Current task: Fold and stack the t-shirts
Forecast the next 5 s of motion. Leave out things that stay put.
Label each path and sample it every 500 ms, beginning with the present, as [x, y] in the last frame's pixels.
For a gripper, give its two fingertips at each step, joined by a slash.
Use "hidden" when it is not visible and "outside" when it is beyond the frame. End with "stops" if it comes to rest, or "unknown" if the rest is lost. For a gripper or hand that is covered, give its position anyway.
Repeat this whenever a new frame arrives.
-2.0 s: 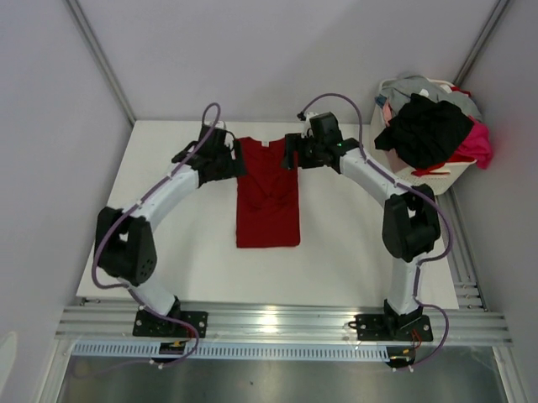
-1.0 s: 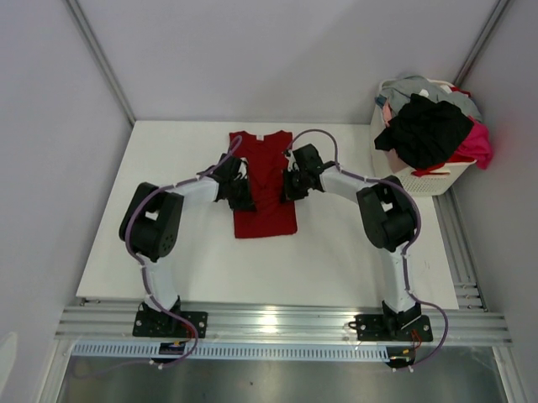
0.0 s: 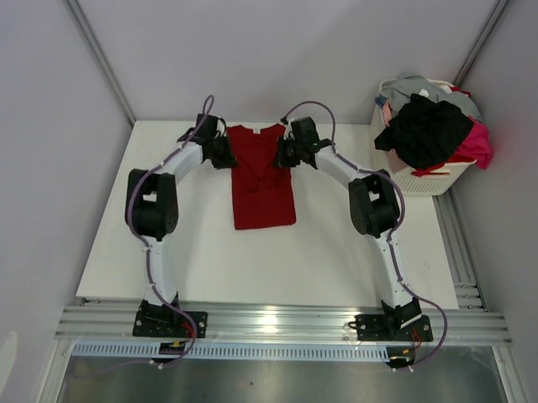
red t-shirt: [261, 177] [261, 177] [261, 177] [261, 177] [261, 177] [261, 177] [261, 177] [261, 177] [262, 182] [264, 203] [267, 209]
robot's left gripper: [239, 166]/[239, 166] [250, 191]/[250, 191] [255, 187]/[255, 187] [247, 156]/[247, 156] [218, 190]/[239, 184] [236, 224]/[248, 219] [236, 229]/[250, 224] [237, 226]/[244, 224] [240, 227]/[240, 227] [236, 252]/[236, 252] [229, 255]/[229, 255]
robot's right gripper: [274, 166]/[274, 166] [276, 158]/[276, 158] [284, 166]/[284, 166] [286, 185]/[286, 185] [290, 211]/[308, 209] [290, 221]/[302, 220] [286, 220]/[294, 219] [289, 220]/[289, 220] [290, 222]/[290, 222] [298, 249]/[298, 249] [301, 255]/[301, 255]

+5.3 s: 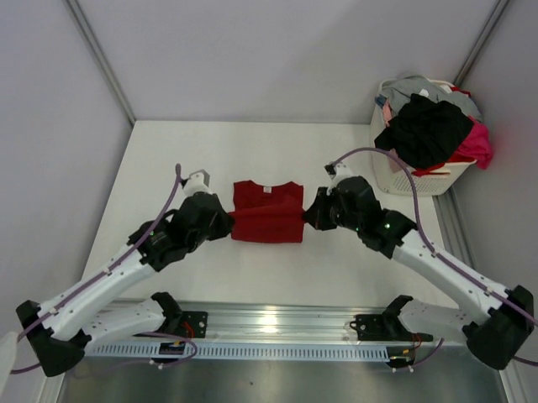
red t-shirt: [268, 212] [268, 214] [270, 209] [270, 206] [270, 203] [269, 200] stops
robot's left gripper: [231, 219]/[231, 219] [240, 199]/[240, 199] [245, 196]/[245, 196] [224, 187]/[246, 178] [260, 193]/[260, 193] [255, 190]/[255, 190] [248, 183]/[248, 183] [240, 182]/[244, 179] [231, 187]/[250, 180] [230, 216]/[249, 208] [228, 217]/[249, 209]
robot's right gripper: [304, 216]/[304, 216] [300, 199]/[300, 199] [295, 185]/[295, 185] [275, 156]/[296, 155] [293, 182]/[293, 182] [281, 180]/[281, 180] [276, 173]/[278, 173] [269, 167]/[284, 166] [304, 183]/[319, 182] [302, 194]/[316, 193] [294, 225]/[305, 224]

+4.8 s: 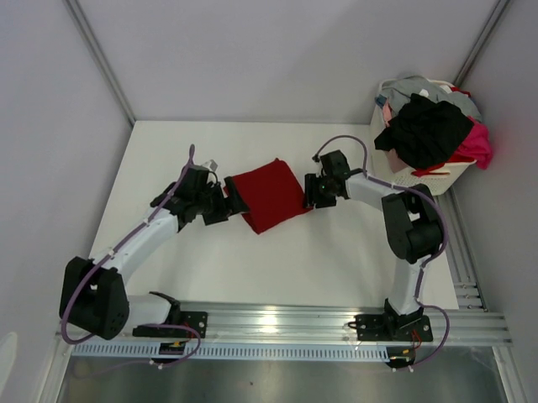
red t-shirt: [269, 196] [266, 201] [266, 201] [266, 201] [266, 201] [242, 184] [187, 156] [160, 150] stops
robot's left gripper: [229, 218]/[249, 210] [224, 208]/[244, 201] [222, 194]/[243, 188] [231, 204]/[250, 196] [243, 204]/[243, 204] [225, 175]/[225, 175] [162, 146]/[162, 146] [136, 142]/[136, 142] [114, 149]/[137, 138] [131, 150]/[159, 139] [163, 216]/[190, 210]
robot's right gripper: [303, 206]/[315, 206] [288, 229]/[300, 228] [303, 187]/[327, 186] [320, 208]/[345, 209] [326, 209]/[350, 211] [329, 207]/[355, 209] [333, 205]/[359, 208] [327, 207]/[352, 211] [321, 206]/[347, 210] [319, 195]/[345, 195] [344, 197]/[373, 200]

